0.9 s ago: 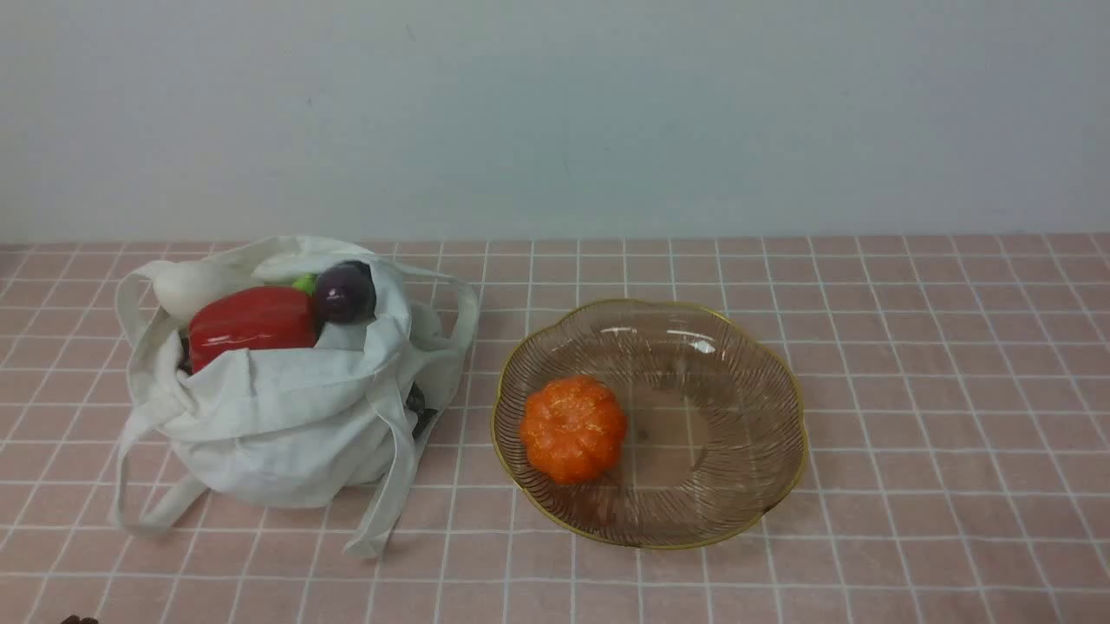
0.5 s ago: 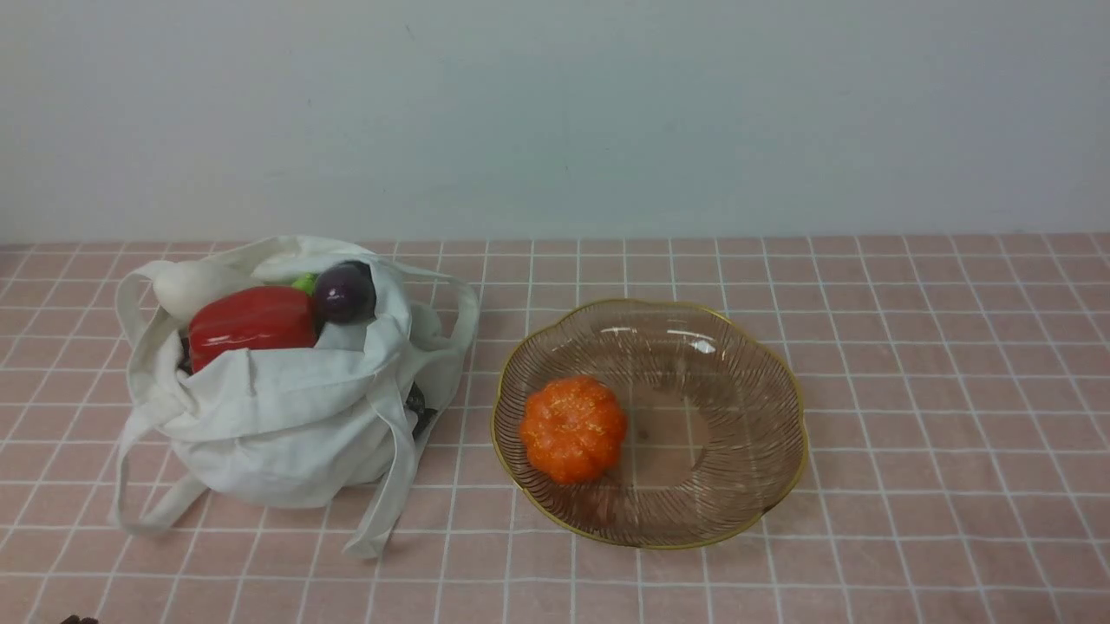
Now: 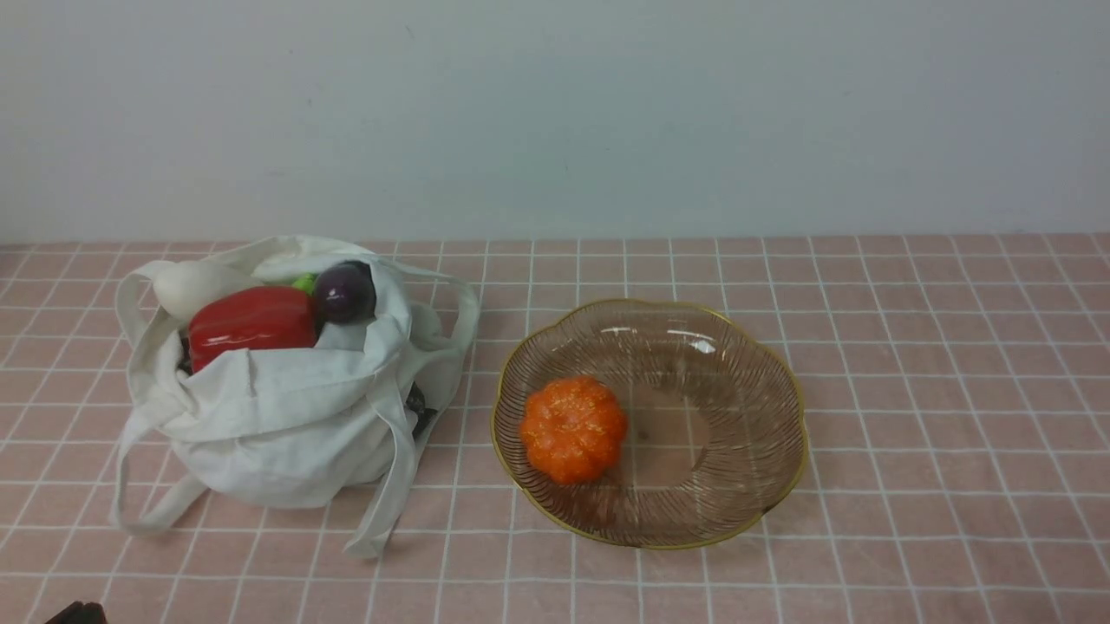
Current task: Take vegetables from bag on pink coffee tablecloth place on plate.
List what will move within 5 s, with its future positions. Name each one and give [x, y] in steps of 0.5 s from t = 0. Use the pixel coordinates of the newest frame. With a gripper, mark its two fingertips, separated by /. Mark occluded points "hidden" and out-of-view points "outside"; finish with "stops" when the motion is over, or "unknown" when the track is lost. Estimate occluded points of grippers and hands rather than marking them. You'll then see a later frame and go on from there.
purple eggplant: [343, 295] [343, 295] [343, 295] [343, 295] [343, 295] [342, 295] [324, 285] [301, 246] [438, 317] [574, 387] [682, 444]
robot's left gripper: outside outside [155, 260]/[155, 260] [313, 263]/[313, 263] [318, 253]/[359, 264] [307, 284]/[362, 303] [277, 266]/[320, 284] [233, 203]/[283, 222] [271, 110]/[329, 115] [639, 411]/[684, 442] [654, 433]/[696, 465]

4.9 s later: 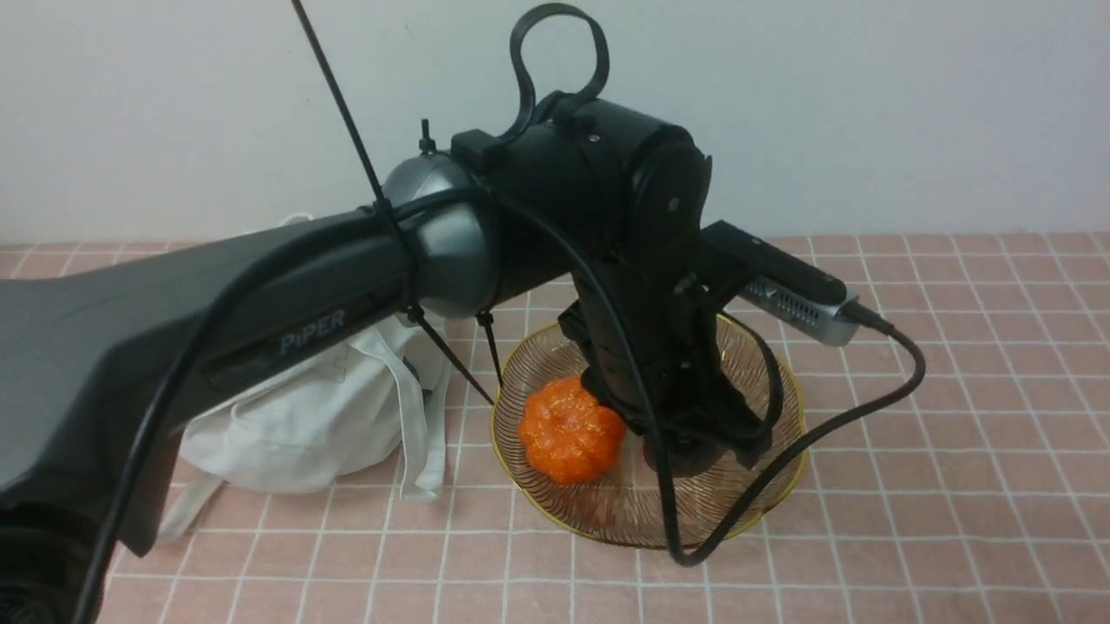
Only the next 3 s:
robot's left gripper: [660, 438]/[700, 467] [585, 357]/[646, 401] [449, 145]/[449, 145] [365, 351]/[365, 351] [197, 303]/[197, 303] [64, 568]/[64, 568] outside

